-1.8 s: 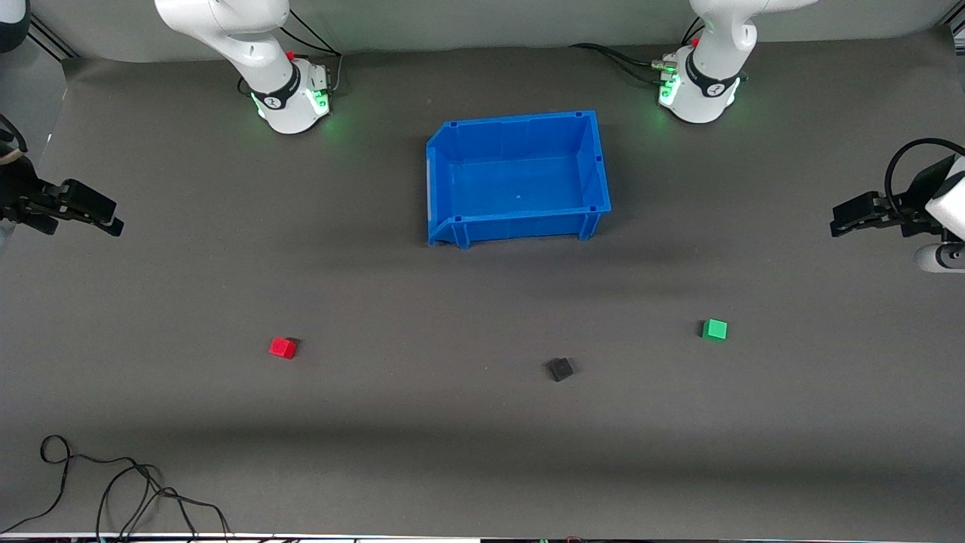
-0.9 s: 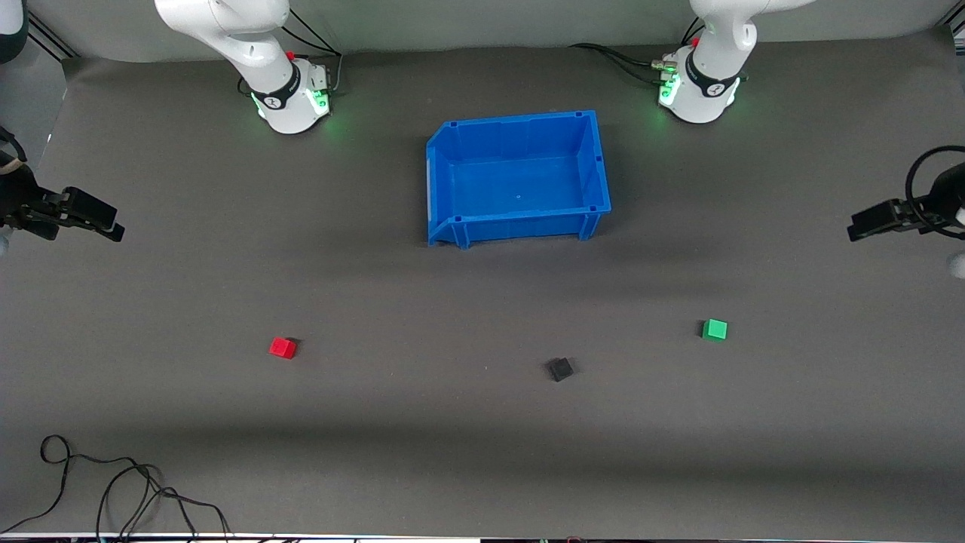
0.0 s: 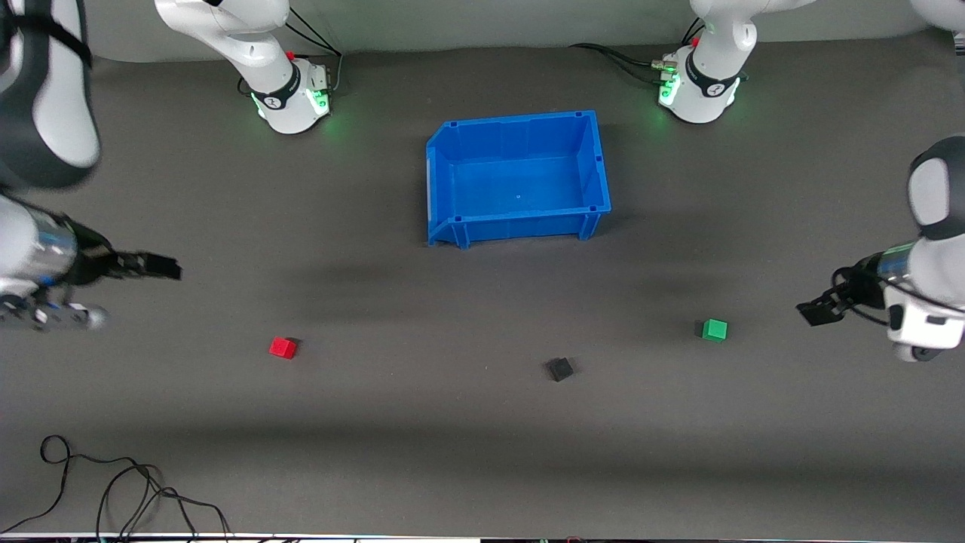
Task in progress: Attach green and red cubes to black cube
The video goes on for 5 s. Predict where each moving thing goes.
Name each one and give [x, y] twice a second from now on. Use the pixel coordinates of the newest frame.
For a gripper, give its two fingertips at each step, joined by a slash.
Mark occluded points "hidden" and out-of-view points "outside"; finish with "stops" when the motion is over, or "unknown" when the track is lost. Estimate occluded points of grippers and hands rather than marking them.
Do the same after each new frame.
red cube: [284, 348] [284, 348] [284, 348] [284, 348] [284, 348] [286, 348] [322, 356] [365, 363] [441, 353] [473, 342] [481, 343]
green cube: [715, 329] [715, 329] [715, 329] [715, 329] [713, 329] [706, 336] [667, 346] [623, 355] [578, 352] [581, 356] [564, 353]
robot's left gripper: [801, 310]/[840, 279] [760, 334]/[778, 292] [735, 342]/[744, 302] [718, 349]/[725, 313] [715, 341]/[718, 324] [710, 347]/[712, 330] [673, 358]/[671, 340] [629, 363]/[623, 346] [586, 359]/[580, 343] [592, 363]/[584, 347] [584, 368]/[576, 353]
robot's right gripper: [128, 275]/[180, 276] [193, 317]/[236, 319] [229, 342]/[266, 351] [267, 349]/[300, 359] [270, 351]/[302, 362] [280, 356]/[295, 361] [295, 358]/[305, 369] [362, 361]/[366, 377] [437, 349]/[438, 367] [468, 338]/[469, 355] [467, 342]/[468, 359]

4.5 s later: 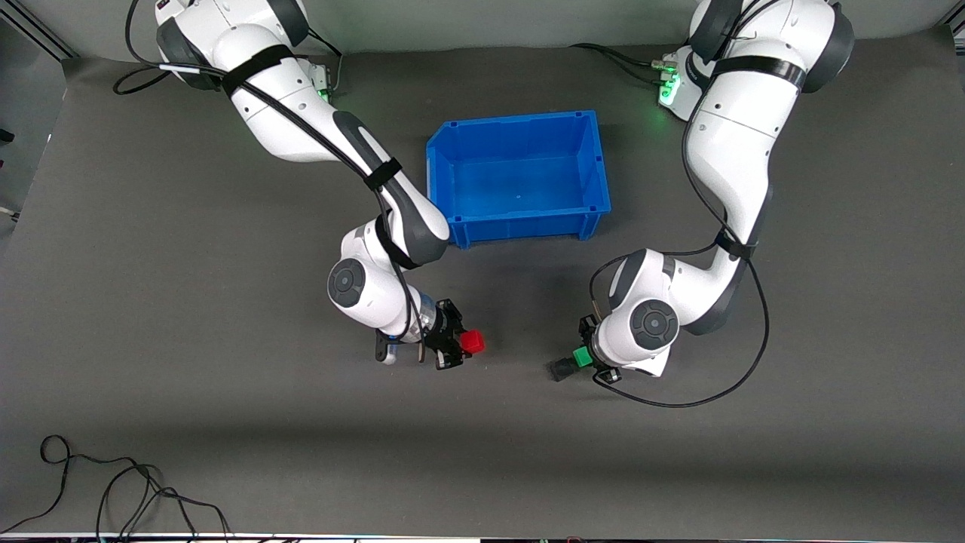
red cube: [472, 342] [480, 343] [488, 344] [496, 345] [490, 349] [485, 359] [482, 364] [480, 361] stops
green cube: [582, 356] [565, 353] [548, 350] [531, 347] [529, 346] [525, 344] [523, 343] [521, 344] [516, 344] stops
black cube: [562, 368] [546, 362] [530, 356] [514, 350] [512, 350] [510, 348] [507, 347] [504, 348] [500, 348] stops
robot's left gripper: [591, 363]/[584, 347] [584, 368]/[576, 352] [571, 366]/[564, 350] [540, 355]/[535, 339] [538, 355]/[533, 338] [535, 353]/[531, 337] [532, 352]/[528, 335] [530, 354]/[526, 337] [523, 353]/[519, 336] stops
robot's right gripper: [468, 338]/[469, 355] [467, 341]/[467, 359] [476, 354]/[474, 371] [492, 341]/[491, 358] [486, 343]/[485, 359] [480, 354]/[478, 371] [479, 363]/[477, 380] [473, 356]/[472, 373] stops

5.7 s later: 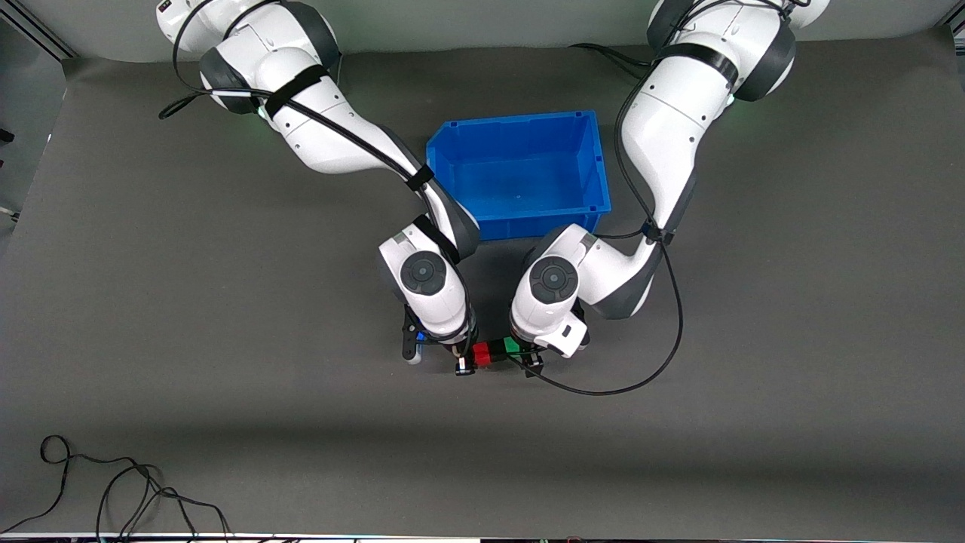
robot's left gripper: [525, 366]/[515, 327] [535, 372]/[528, 332] [590, 357]/[603, 313] [679, 323]/[718, 288] [802, 257]/[860, 244] [839, 217]/[903, 220] [853, 224]/[921, 228] [849, 240]/[916, 245] [856, 260]/[924, 266] [853, 247]/[922, 252] [852, 245]/[921, 250]
robot's right gripper: [474, 350]/[474, 367] [471, 339]/[472, 379] [422, 322]/[429, 368] [265, 251]/[299, 291] [118, 222]/[170, 237] [98, 248]/[153, 253] [101, 240]/[154, 244] [105, 242]/[157, 246] [81, 238]/[134, 243] [70, 233]/[124, 237] [72, 231]/[126, 235]

